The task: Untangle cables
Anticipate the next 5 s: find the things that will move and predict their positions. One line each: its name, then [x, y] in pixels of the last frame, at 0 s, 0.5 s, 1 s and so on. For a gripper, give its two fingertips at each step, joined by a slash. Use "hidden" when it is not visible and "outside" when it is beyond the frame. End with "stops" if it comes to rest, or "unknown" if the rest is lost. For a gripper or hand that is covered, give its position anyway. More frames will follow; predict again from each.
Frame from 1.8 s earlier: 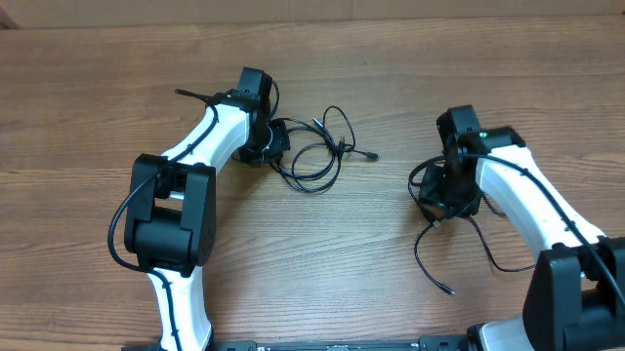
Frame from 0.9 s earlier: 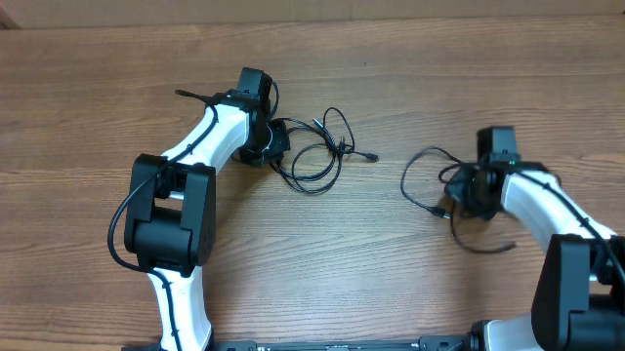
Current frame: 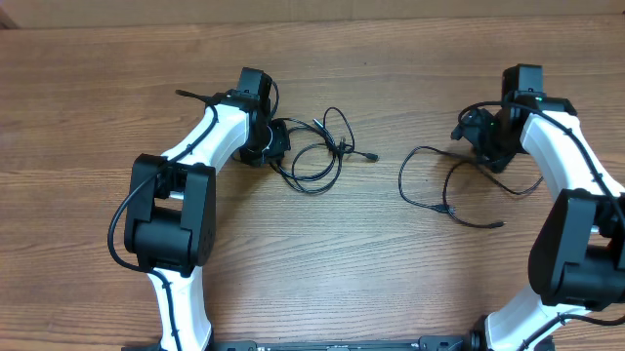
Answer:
short black USB cable: [475, 181] [475, 181] [474, 182] [473, 182] [482, 184] [538, 114] [577, 78] [572, 97] [567, 103] [562, 97] [557, 93]
robot's right gripper: [454, 137]/[478, 158] [459, 121]/[474, 163] [459, 139]/[473, 178] [465, 159]/[473, 174] [469, 165]/[469, 165] [567, 55]/[567, 55] [621, 57]/[621, 57] [583, 99]/[594, 102] [562, 96]/[611, 111] [553, 56]/[578, 65] [528, 49]/[569, 64]

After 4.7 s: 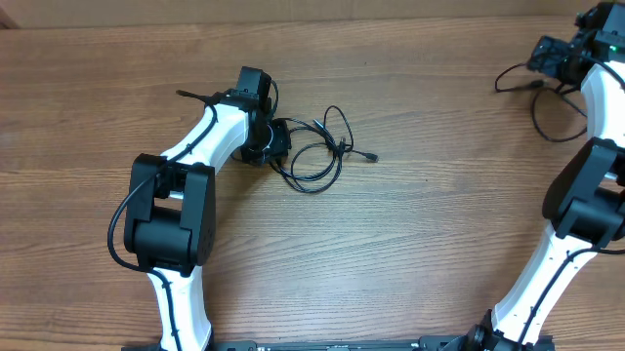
robot's left gripper: [278, 156]/[287, 153] [278, 155]/[287, 152] [278, 155]/[286, 152] [280, 154]/[282, 153] [283, 153]/[283, 153] [294, 154]/[294, 154] [294, 154]/[295, 154] [295, 158]/[307, 155] [294, 159]/[307, 157] [304, 157]/[315, 155] [307, 158]/[316, 157]
robot's right gripper: [533, 57]/[576, 72] [524, 39]/[564, 56] [505, 53]/[537, 73] [505, 53]/[537, 73] [490, 77]/[518, 105] [412, 107]/[444, 123] [366, 122]/[371, 123] [342, 119]/[364, 118] [342, 133]/[344, 132] [340, 140]/[341, 140] [337, 135]/[341, 137]

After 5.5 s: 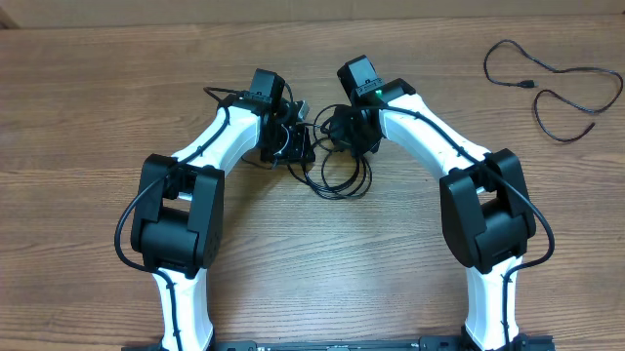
long black cable: [313, 162] [314, 164] [314, 165] [314, 166] [304, 171] [290, 176] [275, 176] [272, 175] [272, 175] [276, 173] [279, 171]
thin black cable: [340, 157] [344, 165] [345, 165] [346, 165] [338, 170] [326, 180] [310, 177] [307, 177] [307, 177] [315, 173] [319, 169]
robot's left gripper: [305, 159]/[315, 158] [305, 159]/[314, 158] [305, 159]/[314, 158] [305, 159]/[314, 158] [306, 159]/[314, 158] [294, 160]/[300, 159] [260, 158]/[263, 157] stops
robot's right gripper: [337, 142]/[344, 144] [362, 154]/[372, 157] [361, 147]/[364, 148] [358, 148]/[358, 148] [344, 152]/[344, 152] [336, 185]/[336, 185] [311, 170]/[318, 167] [305, 161]/[312, 161] [303, 167]/[311, 168] [335, 167]/[335, 167] [342, 156]/[349, 158]

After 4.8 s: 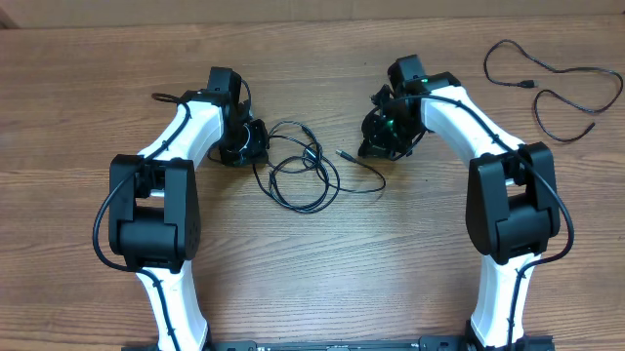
long black cable: [279, 171] [279, 171] [279, 171] [279, 171] [279, 171] [282, 166] [277, 161] [260, 160] [256, 163] [256, 164] [261, 173]
thin black cable: [319, 169] [319, 169] [320, 169] [320, 169] [320, 169] [337, 162] [349, 154] [337, 154] [328, 158] [325, 158] [317, 164]
robot's left gripper: [262, 158]/[266, 156] [261, 158]/[266, 156] [261, 158]/[266, 156] [261, 158]/[266, 156] [261, 158]/[266, 156] [262, 159]/[262, 159] [244, 162]/[244, 161] [205, 163]/[225, 145] [250, 150]/[266, 140] [250, 121]/[270, 102] [320, 142]/[331, 127]
robot's right gripper: [359, 154]/[360, 154] [315, 162]/[324, 163] [315, 160]/[325, 160] [316, 157]/[322, 157] [319, 160]/[320, 160] [349, 160]/[349, 160] [360, 149]/[360, 149] [350, 150]/[350, 150] [331, 152]/[331, 152] stops

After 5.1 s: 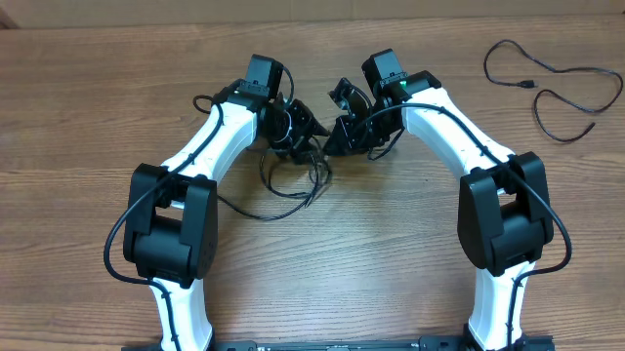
long black cable: [262, 175] [264, 176] [267, 176] [265, 176] [269, 178] [267, 176] [249, 167] [252, 166] stops
thin black cable: [315, 166] [330, 175] [330, 175] [329, 175] [330, 176] [327, 173] [315, 165] [317, 168] stops
robot's left gripper: [318, 147]/[328, 133] [308, 155]/[321, 142] [295, 173]/[305, 168] [288, 161]/[288, 161] [312, 171]/[318, 168] [318, 171]/[320, 170] [287, 153]/[289, 152] [297, 157]/[303, 153] stops
robot's right gripper: [327, 152]/[327, 152] [337, 156]/[344, 156] [336, 180]/[345, 182] [334, 185]/[340, 187] [336, 186]/[342, 187] [336, 189]/[343, 190] [315, 167]/[322, 169] [314, 164]/[320, 165] [318, 163]/[324, 164] [316, 165]/[323, 166] [323, 170]/[330, 171]

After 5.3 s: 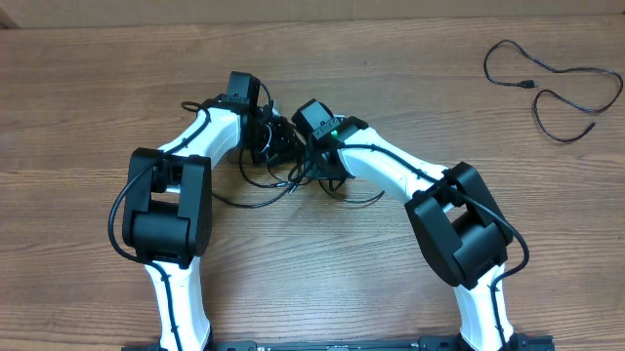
long black cable: [255, 166] [258, 168] [262, 170] [264, 171] [264, 172] [263, 175] [255, 179] [231, 182] [219, 183] stops
thin black cable: [315, 171] [323, 169] [328, 169] [328, 169] [328, 169] [327, 171] [324, 171] [302, 175] [291, 178] stops
robot's left gripper: [296, 157]/[305, 151] [291, 155]/[300, 149] [281, 130]/[294, 122] [303, 153]/[316, 146] [306, 166]/[313, 162] [306, 170]/[310, 168] [292, 170]/[297, 167] [248, 168]/[253, 166] [258, 164]/[265, 160] [265, 164]/[273, 161] [267, 165]/[275, 161]
robot's right gripper: [324, 172]/[330, 172] [339, 175]/[344, 175] [339, 174]/[344, 175] [339, 173]/[344, 174] [339, 173]/[344, 174] [337, 174]/[343, 174] [335, 175]/[340, 176] [345, 168]/[350, 169] [301, 179]/[309, 180] [292, 179]/[301, 181] [293, 175]/[301, 176]

